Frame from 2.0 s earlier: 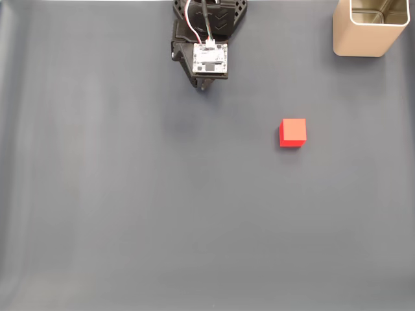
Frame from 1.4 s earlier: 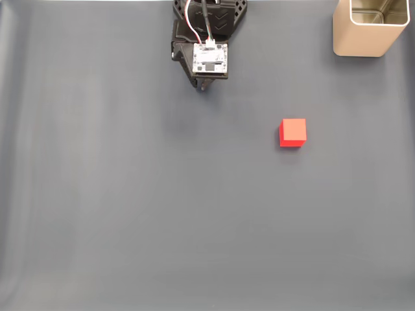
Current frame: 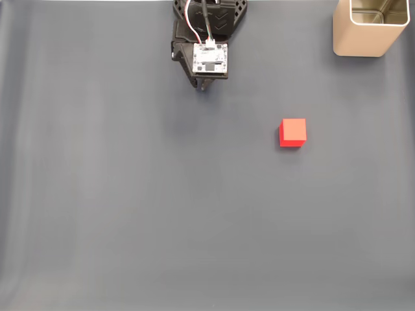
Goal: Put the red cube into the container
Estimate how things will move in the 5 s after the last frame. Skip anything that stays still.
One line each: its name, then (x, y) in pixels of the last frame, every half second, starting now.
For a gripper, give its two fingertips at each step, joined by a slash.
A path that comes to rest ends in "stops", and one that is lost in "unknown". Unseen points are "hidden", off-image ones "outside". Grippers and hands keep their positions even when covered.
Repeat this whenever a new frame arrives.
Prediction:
gripper: (199, 82)/(199, 82) (199, 82)/(199, 82) (199, 82)/(199, 82) (196, 107)/(196, 107) (213, 109)/(214, 108) (245, 89)/(262, 89) (261, 105)/(314, 104) (266, 121)/(320, 121) (273, 128)/(327, 128) (274, 128)/(327, 128) (273, 129)/(313, 130)

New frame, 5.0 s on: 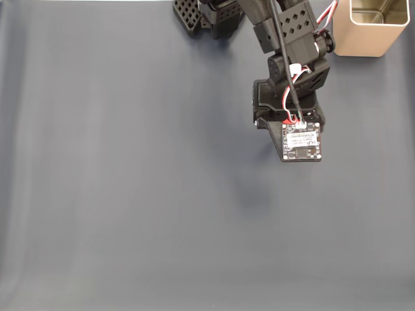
red cube: (292, 132) (288, 133) (295, 124) (331, 72) (371, 12) (377, 0) (379, 0) (379, 0) (361, 8) (355, 12) (355, 12)
gripper: (273, 129)/(311, 131) (273, 129)/(289, 130) (278, 122)/(293, 119) (321, 72)/(333, 62) (363, 9)/outside outside outside outside outside stops

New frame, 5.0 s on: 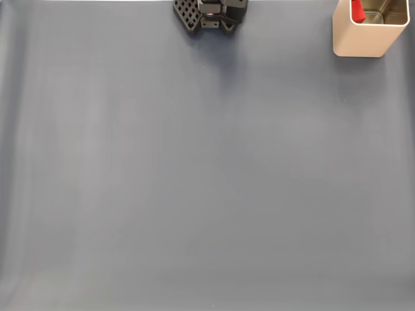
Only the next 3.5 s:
gripper: outside (363, 35)/(363, 35) (225, 114)/(225, 114) (197, 112)/(197, 112) (193, 108)/(193, 108) (197, 81)/(203, 82) stops

